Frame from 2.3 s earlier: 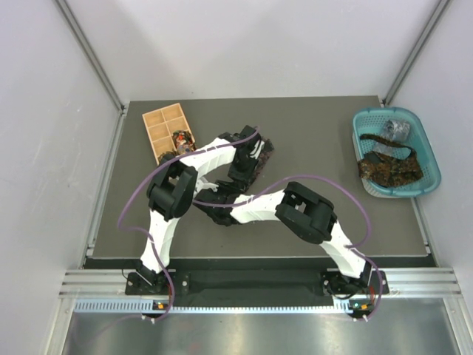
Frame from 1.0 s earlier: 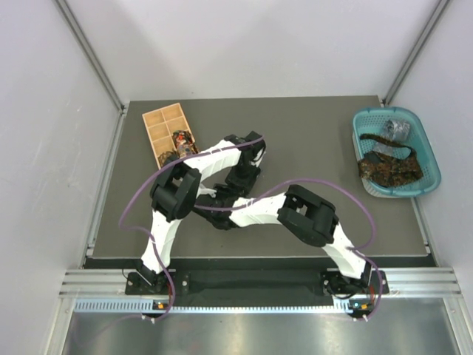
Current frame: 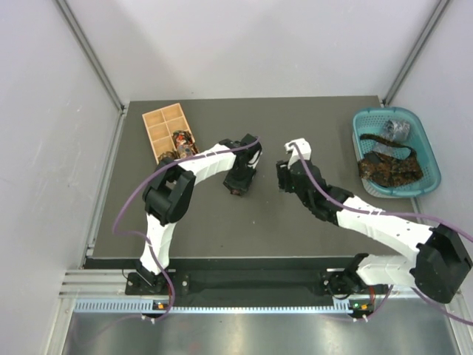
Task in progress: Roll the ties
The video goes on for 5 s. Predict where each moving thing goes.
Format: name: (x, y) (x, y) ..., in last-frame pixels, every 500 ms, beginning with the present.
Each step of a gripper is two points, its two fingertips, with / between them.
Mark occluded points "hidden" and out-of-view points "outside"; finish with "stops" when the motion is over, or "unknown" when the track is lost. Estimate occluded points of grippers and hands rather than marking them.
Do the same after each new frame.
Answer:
dark patterned tie: (246, 173) (246, 173) (246, 173) (247, 172) (258, 170) (284, 173) (287, 173) (280, 172) (274, 172) (270, 174) (269, 173)
robot's left gripper: (233, 192)/(242, 196) (229, 190)/(246, 197) (230, 185)/(249, 192) (235, 182)/(246, 185) (239, 183)/(248, 186) (269, 187)/(275, 193) (268, 188)/(275, 194) (261, 185)/(266, 191) (255, 187)/(261, 192) (251, 190)/(256, 194) (250, 190)/(256, 195)
robot's right gripper: (279, 174)/(293, 171) (280, 176)/(293, 174) (281, 177)/(293, 176) (282, 179)/(294, 178) (291, 180)/(303, 180) (311, 178)/(323, 180) (307, 179)/(320, 179) (281, 201)/(293, 196) (245, 211)/(255, 200) (241, 201)/(247, 190) (249, 194)/(253, 183)

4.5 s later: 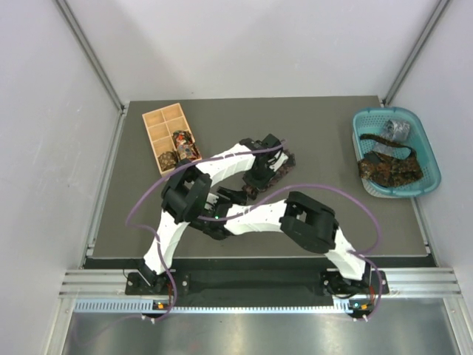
robot's left gripper: (251, 189)/(256, 194) (250, 190)/(256, 195) (250, 190)/(256, 195) (242, 190)/(257, 201) (251, 152)/(272, 163) (192, 156)/(214, 149) (191, 157)/(211, 149) (202, 175)/(223, 170) (224, 177)/(245, 182) (234, 175)/(254, 185) (240, 173)/(258, 185)
robot's right gripper: (239, 203)/(245, 191) (249, 194)/(253, 183) (252, 191)/(254, 185) (252, 191)/(253, 186) (251, 191)/(253, 186) (246, 189)/(249, 183) (248, 188)/(253, 184) (247, 186)/(251, 184) (248, 186)/(251, 185) (254, 184)/(257, 183) (254, 183)/(257, 183)

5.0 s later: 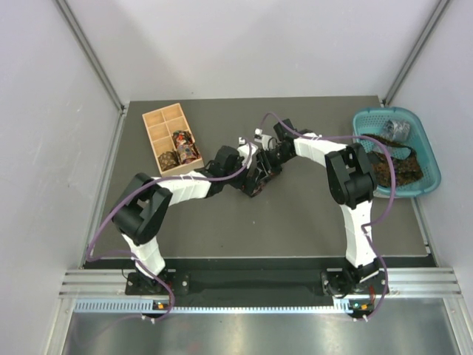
robot's left gripper: (239, 173)/(257, 185) (248, 172)/(264, 187) (248, 177)/(262, 192) (251, 178)/(260, 188) (250, 177)/(261, 189) (242, 172)/(259, 187) (227, 157)/(249, 166) (240, 168)/(258, 183) (248, 172)/(263, 188) (251, 177)/(262, 190) (253, 180)/(261, 188)

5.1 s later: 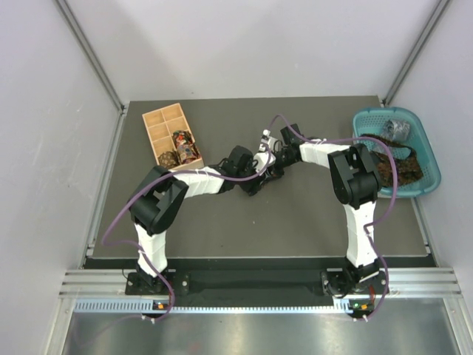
dark patterned tie: (265, 177) (265, 177) (265, 176) (263, 176) (261, 176) (259, 176) (255, 179) stops
robot's left gripper: (254, 180)/(261, 188) (254, 180)/(260, 188) (254, 180)/(260, 188) (253, 180)/(259, 187) (253, 181)/(259, 187) (251, 182)/(258, 188) (245, 188)/(252, 194) stops
robot's right gripper: (254, 183)/(258, 184) (254, 182)/(259, 183) (261, 180)/(267, 182) (285, 173)/(292, 175) (278, 188)/(287, 184) (248, 212)/(257, 202) (241, 205)/(246, 194) (240, 197)/(244, 185) (245, 192)/(248, 183) stops

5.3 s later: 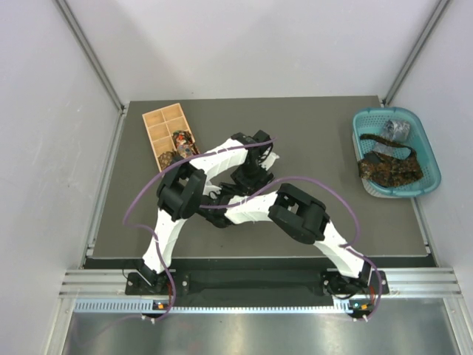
robot's left gripper: (240, 188)/(255, 200) (246, 180)/(260, 192) (249, 184)/(256, 190) (249, 186)/(256, 192) (250, 186)/(256, 192) (248, 171)/(263, 184) (197, 132)/(222, 134) (145, 135)/(171, 125) (140, 145)/(160, 136) (147, 158)/(162, 150) (154, 158)/(158, 156)
robot's right gripper: (247, 190)/(249, 185) (247, 190)/(249, 185) (247, 192)/(250, 183) (247, 191)/(250, 183) (247, 190)/(249, 185) (246, 190)/(249, 184) (248, 189)/(252, 183) (251, 185)/(256, 181) stops

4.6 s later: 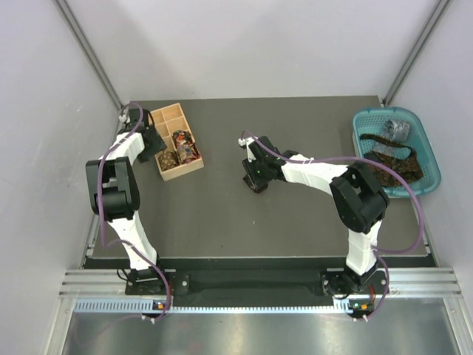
dark patterned tie: (259, 180) (259, 180) (259, 180) (267, 177) (274, 174) (274, 161) (265, 165) (246, 170) (234, 175) (224, 180) (219, 180)
wooden compartment box: (173, 141) (169, 140) (171, 140) (190, 151) (208, 162) (225, 173) (228, 175) stops
robot's left gripper: (148, 159)/(161, 151) (155, 157)/(156, 157) (158, 157)/(158, 157) (181, 160)/(181, 160) (200, 174)/(201, 174) (205, 185)/(206, 185) (203, 174)/(215, 171) (192, 160)/(203, 156) (189, 167)/(201, 163) stops
robot's right gripper: (252, 184)/(257, 181) (253, 183)/(258, 180) (253, 183)/(259, 180) (256, 182)/(262, 180) (273, 179)/(279, 177) (274, 156)/(281, 155) (261, 162)/(268, 160) (236, 169)/(243, 167) (224, 172)/(231, 170) (216, 179)/(223, 177) (213, 183)/(220, 181)

